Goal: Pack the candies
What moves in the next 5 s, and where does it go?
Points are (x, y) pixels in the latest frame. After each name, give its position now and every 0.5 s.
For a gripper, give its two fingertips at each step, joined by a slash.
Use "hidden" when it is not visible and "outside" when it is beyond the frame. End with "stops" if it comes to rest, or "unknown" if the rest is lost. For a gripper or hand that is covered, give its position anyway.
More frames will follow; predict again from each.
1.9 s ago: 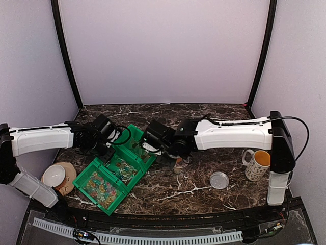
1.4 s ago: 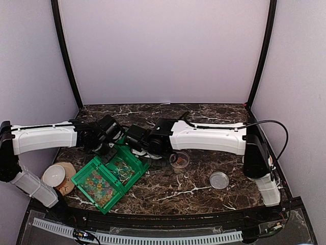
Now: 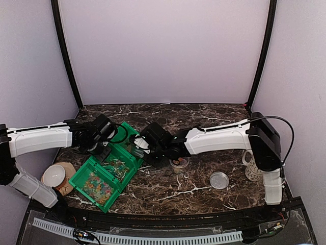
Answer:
green three-compartment candy bin: (108, 165) (111, 168) (122, 171) (120, 166) (117, 163) (116, 161) (119, 161) (122, 161) stops
metal scoop: (137, 151) (143, 154) (148, 155) (146, 153) (144, 149) (143, 147) (147, 145) (155, 140) (169, 135) (186, 144) (192, 154)
clear plastic jar: (179, 163) (179, 163) (183, 163) (185, 163) stops
robot's left gripper: (103, 151)/(105, 153) (107, 154)/(108, 155) (120, 155)/(121, 156) (122, 151)/(123, 153) (118, 145)/(119, 147) (118, 145)/(119, 146) (121, 146)/(122, 147) (119, 145)/(120, 146) (117, 144)/(118, 145) stops
robot's right gripper: (146, 156)/(147, 155) (153, 158)/(153, 156) (160, 160)/(160, 158) (158, 158)/(159, 157) (150, 155)/(151, 154) (148, 154)/(149, 153) (155, 153)/(156, 152) (161, 150)/(163, 148) (178, 139)/(180, 138) (197, 153)/(198, 151) (208, 164)/(209, 162)

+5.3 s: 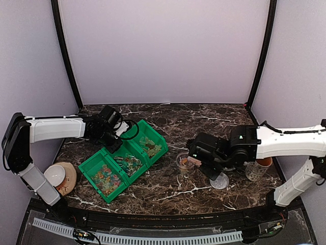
green three-compartment candy bin: (123, 160) (124, 159) (126, 159) (129, 158) (134, 156) (130, 160) (127, 168) (124, 173) (124, 175) stops
metal scoop: (195, 160) hidden hidden hidden (191, 130) (179, 132) (164, 139) (151, 146) hidden hidden (144, 153)
robot's left gripper: (116, 144)/(118, 145) (116, 144)/(118, 145) (117, 144)/(118, 145) (121, 145)/(122, 145) (129, 149)/(131, 149) (123, 152)/(125, 153) (120, 158)/(122, 158) (120, 159)/(122, 160) (120, 159)/(121, 160) (118, 160)/(120, 161) (116, 161)/(118, 162)
robot's right gripper: (207, 164)/(208, 163) (204, 167)/(205, 165) (205, 165)/(207, 164) (205, 147)/(207, 146) (202, 139)/(204, 138) (190, 138)/(192, 136) (175, 159)/(176, 157) (170, 158)/(171, 157) (166, 157)/(166, 155) (158, 157)/(158, 155) (158, 158)/(158, 156)

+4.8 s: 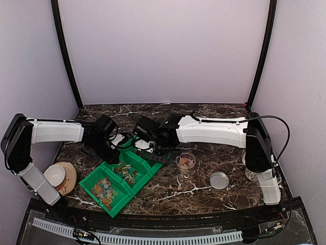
green three-compartment candy bin: (122, 176) (120, 175) (119, 174) (116, 172) (116, 172) (117, 171) (120, 170) (120, 168) stops
metal scoop: (143, 152) (144, 154) (139, 153) (136, 153) (138, 153) (142, 151) (150, 149) (158, 147) (171, 148) (185, 149) (196, 151)
robot's left gripper: (117, 161)/(119, 162) (115, 161)/(117, 162) (113, 162)/(114, 163) (112, 159)/(113, 160) (113, 158)/(114, 159) (115, 158)/(116, 159) (115, 157)/(117, 158) (115, 155)/(116, 156) stops
robot's right gripper: (157, 157)/(158, 156) (155, 159)/(156, 158) (150, 159)/(151, 158) (144, 161)/(145, 160) (146, 162)/(147, 161) (152, 160)/(153, 159) (159, 159)/(160, 158) (165, 157)/(166, 156) (180, 142)/(182, 140) (201, 148)/(203, 147) (206, 162)/(207, 161)

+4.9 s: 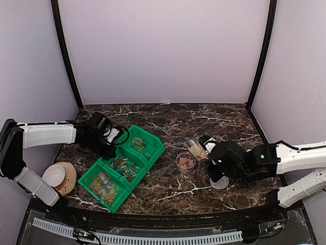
green three-compartment candy bin: (121, 167) (121, 167) (121, 166) (121, 166) (121, 165) (121, 165) (121, 165) (123, 160) (128, 150) (133, 140) (126, 131)
metal scoop: (197, 150) (195, 158) (195, 164) (195, 166) (195, 166) (196, 166) (195, 164) (194, 158) (194, 149) (193, 141) (196, 134)
robot's left gripper: (114, 155)/(115, 156) (113, 154)/(115, 155) (113, 154)/(115, 155) (113, 153)/(115, 154) (113, 153)/(114, 154) (113, 153)/(114, 154) (113, 153)/(114, 154) (113, 151)/(114, 152) (122, 143)/(123, 144) (127, 133)/(128, 133) (115, 123)/(116, 123)
robot's right gripper: (206, 162)/(207, 161) (206, 169)/(208, 167) (206, 173)/(207, 172) (207, 175)/(208, 174) (207, 175)/(209, 174) (209, 174)/(210, 172) (210, 173)/(211, 172) (204, 163)/(205, 162) (195, 156)/(197, 154) (202, 153)/(204, 152) (207, 149)/(209, 148)

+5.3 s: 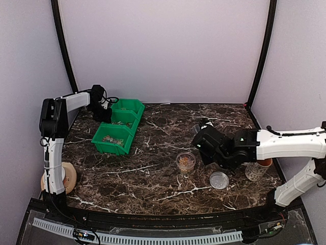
metal scoop: (198, 131) (203, 124) (205, 120) (202, 119) (200, 119) (198, 118) (199, 118) (200, 118) stops
clear plastic jar: (186, 163) (186, 163) (186, 163) (186, 163) (186, 163) (186, 163) (186, 163) (186, 163) (185, 163) (179, 160) (174, 158)
robot's left gripper: (109, 122)/(110, 122) (102, 119)/(106, 119) (91, 116)/(106, 117) (111, 113)/(128, 117) (123, 139)/(140, 147) (122, 149)/(139, 159) (121, 150)/(138, 159) (120, 148)/(138, 157) stops
robot's right gripper: (207, 146)/(209, 145) (211, 133)/(213, 132) (209, 127)/(211, 127) (206, 125)/(208, 125) (205, 126)/(206, 125) (202, 124)/(205, 124) (202, 125)/(207, 124) (204, 124)/(213, 121) (203, 147)/(214, 140) (202, 164)/(212, 155) (185, 162)/(195, 154)

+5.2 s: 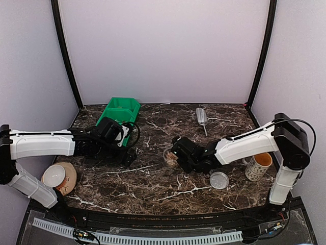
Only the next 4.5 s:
clear plastic jar: (172, 157) (166, 155) stops
round silver lid: (219, 180) (219, 180) hidden hidden hidden hidden hidden hidden (177, 167) (169, 168)
robot's left gripper: (118, 148)/(136, 157) (117, 148)/(135, 157) (119, 149)/(137, 158) (119, 149)/(137, 158) (121, 151)/(139, 160) (123, 150)/(140, 160) (123, 151)/(141, 160) (123, 151)/(141, 160) (126, 141)/(141, 154) (139, 139)/(144, 163)
robot's right gripper: (182, 160)/(192, 152) (181, 158)/(191, 150) (198, 180)/(208, 169) (206, 187)/(215, 178) (209, 189)/(217, 182) (213, 188)/(218, 183) (216, 187)/(216, 186) (206, 185)/(206, 185) (181, 174)/(181, 174) (170, 171)/(170, 171)

